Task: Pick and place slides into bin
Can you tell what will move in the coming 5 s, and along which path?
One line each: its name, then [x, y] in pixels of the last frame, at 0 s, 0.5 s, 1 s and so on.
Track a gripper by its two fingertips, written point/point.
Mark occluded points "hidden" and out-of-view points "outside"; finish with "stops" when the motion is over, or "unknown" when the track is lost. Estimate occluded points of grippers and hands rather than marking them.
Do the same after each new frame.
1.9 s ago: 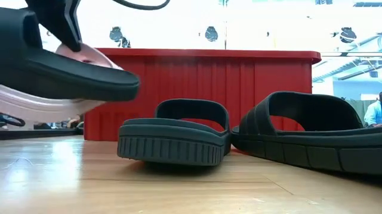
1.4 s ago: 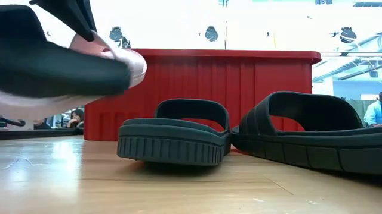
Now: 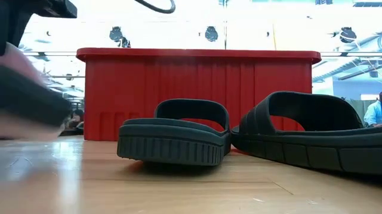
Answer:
pink slide: [15, 98] [48, 95] [48, 80] hidden hidden [1, 18] [15, 18] [38, 9] [83, 3] hidden hidden
black slide: [13, 95] [39, 106] [37, 98] [33, 94] [35, 111] [37, 127] [37, 132] stops
black slide: [177, 134] [181, 134] [185, 134] [185, 134] [187, 134] stops
left gripper: [5, 64]/[11, 62] [25, 64]/[31, 62] [23, 48]/[29, 45] outside outside outside outside outside outside outside outside

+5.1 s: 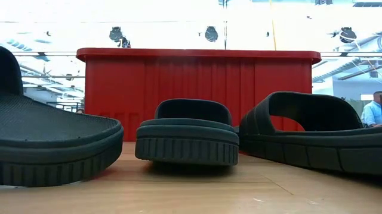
pink slide: hidden hidden hidden hidden hidden hidden hidden hidden [195, 2] [212, 37] hidden

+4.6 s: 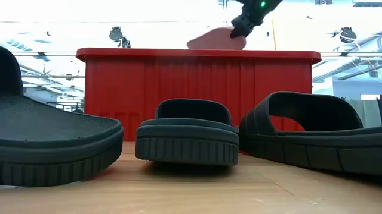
right gripper: [231, 37]/[228, 35] [229, 44]/[226, 42] [226, 51]/[223, 49] [224, 61]/[221, 58] [223, 78]/[220, 76] [224, 84]/[220, 82] [226, 84]/[222, 82] [226, 84]/[222, 82] [227, 84]/[222, 82] [235, 85]/[227, 83] [236, 83]/[226, 81]

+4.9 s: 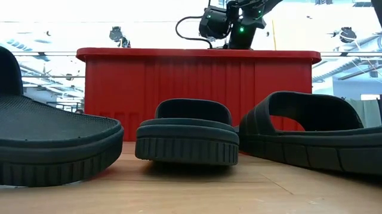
black slide: [37, 132] [37, 132] [37, 132] [37, 132] [37, 132] [37, 132] [37, 132] [38, 132] [40, 133] [44, 131] [54, 126]
left gripper: outside outside outside [147, 5]/[150, 1] [124, 18]/[125, 11] outside outside outside outside outside outside
right gripper: [236, 85]/[227, 83] [233, 73]/[225, 71] [229, 61]/[223, 58] [226, 49]/[221, 46] [235, 25]/[233, 22] [242, 18]/[240, 16] [240, 11]/[238, 9] [237, 8]/[234, 5] stops

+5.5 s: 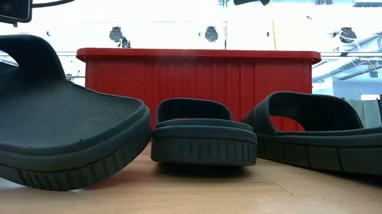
black slide: [58, 120] hidden hidden hidden hidden hidden [155, 13] [161, 39] [165, 57] hidden hidden
left gripper: outside outside outside outside outside outside outside [153, 32]/[159, 28] [156, 60]/[163, 56] [160, 75]/[166, 70] [161, 79]/[168, 74]

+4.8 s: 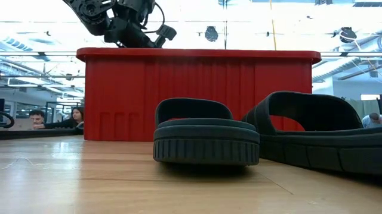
left gripper: [161, 78]/[168, 74] [162, 79]/[168, 74] [161, 81]/[167, 76] [160, 83]/[166, 78] [159, 84]/[165, 80] [158, 85]/[165, 80] [156, 86]/[165, 81] [152, 87]/[165, 81] [155, 82]/[167, 76] [159, 66]/[168, 62] [158, 37]/[163, 34]

